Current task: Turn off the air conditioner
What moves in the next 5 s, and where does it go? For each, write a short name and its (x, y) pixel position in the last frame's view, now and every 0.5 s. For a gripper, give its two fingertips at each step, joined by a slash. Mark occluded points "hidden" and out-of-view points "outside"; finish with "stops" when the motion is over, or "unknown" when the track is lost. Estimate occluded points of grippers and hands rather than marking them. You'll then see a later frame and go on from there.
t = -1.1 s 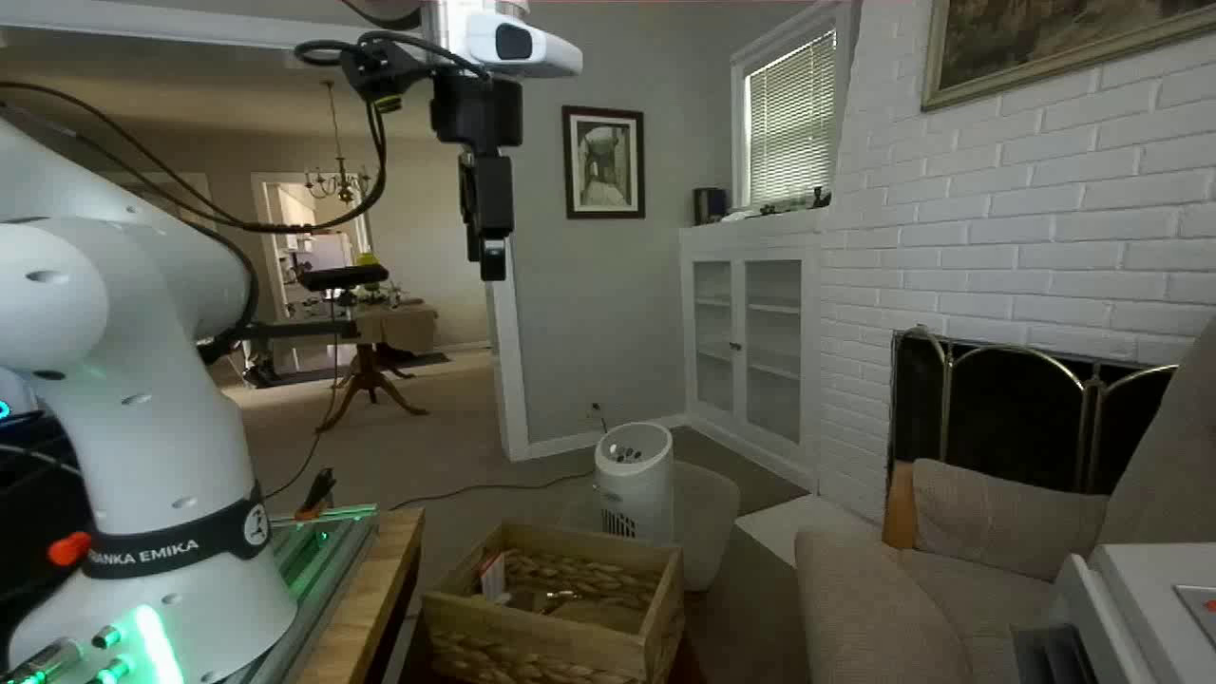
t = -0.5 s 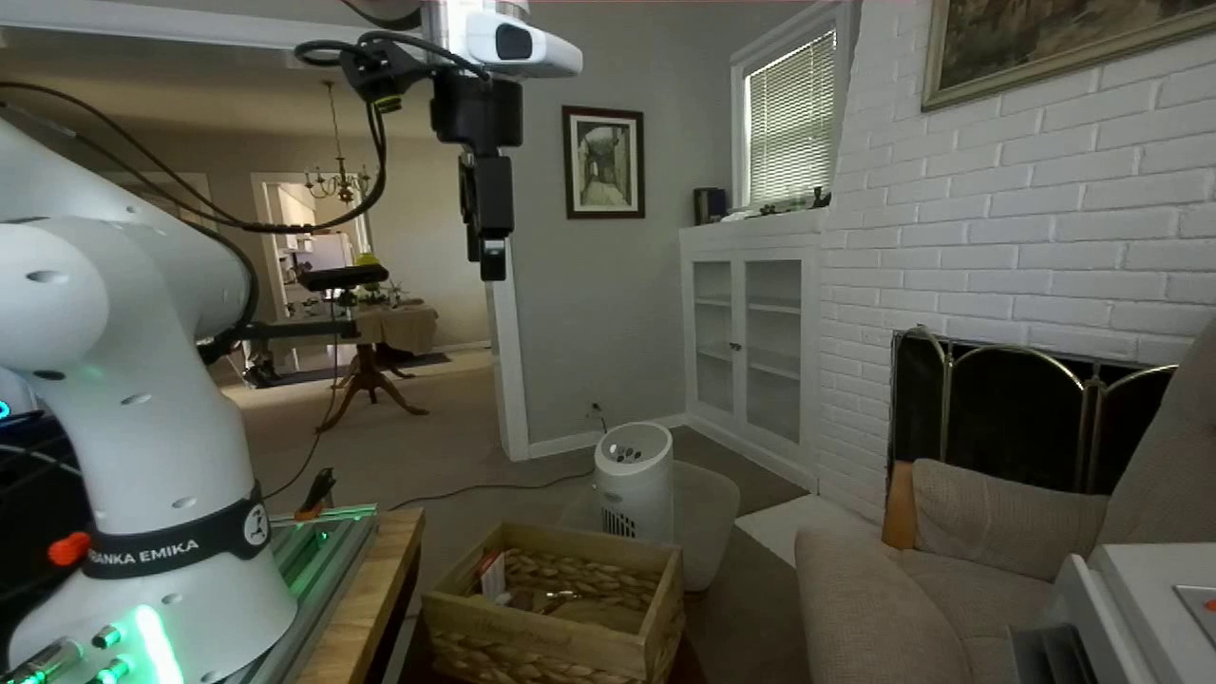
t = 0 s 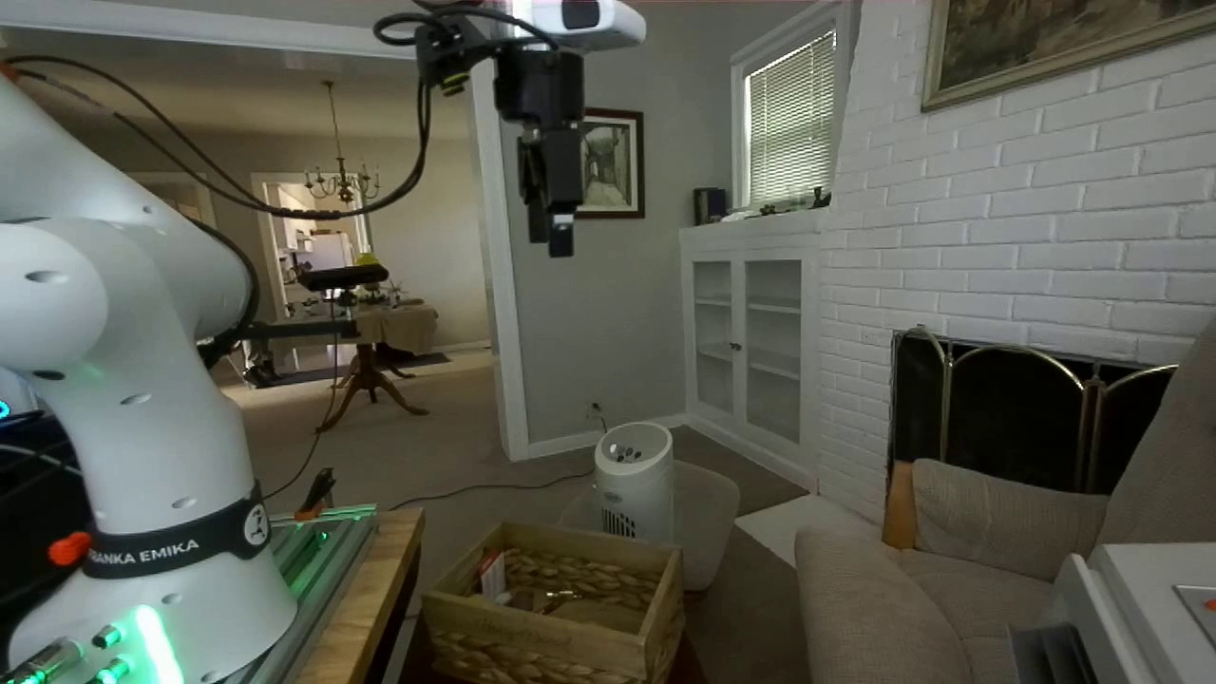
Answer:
gripper: (561, 257)/(542, 245) (694, 221)/(673, 208) (823, 203)/(814, 188) (944, 225)/(938, 201) (1028, 282)/(1012, 255) (1095, 348)/(1066, 315) (1143, 384)/(1104, 347) (1140, 404)/(1104, 366) (1184, 464)/(1161, 436) outside outside

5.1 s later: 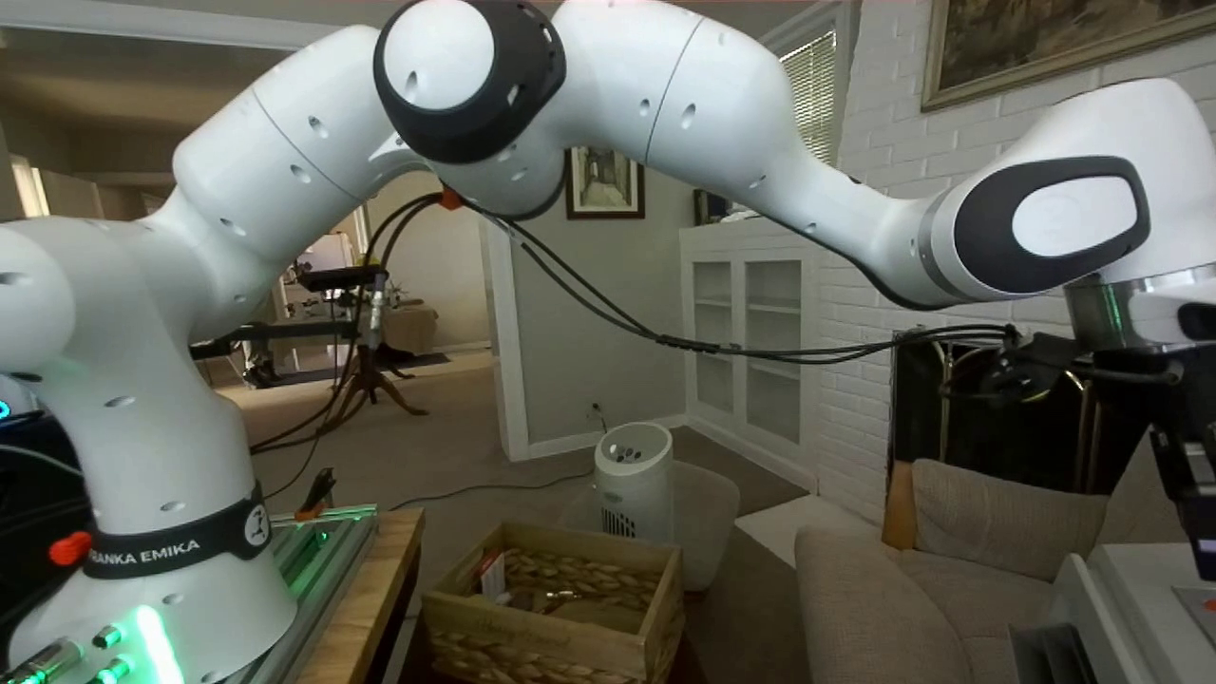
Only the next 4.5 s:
gripper: outside outside outside (1210, 600)/(1210, 600) (1212, 602)/(1212, 602) (1177, 606)/(1177, 606) (1210, 575)/(1210, 575) outside outside/(1145, 411) (1179, 421)/(1065, 398)

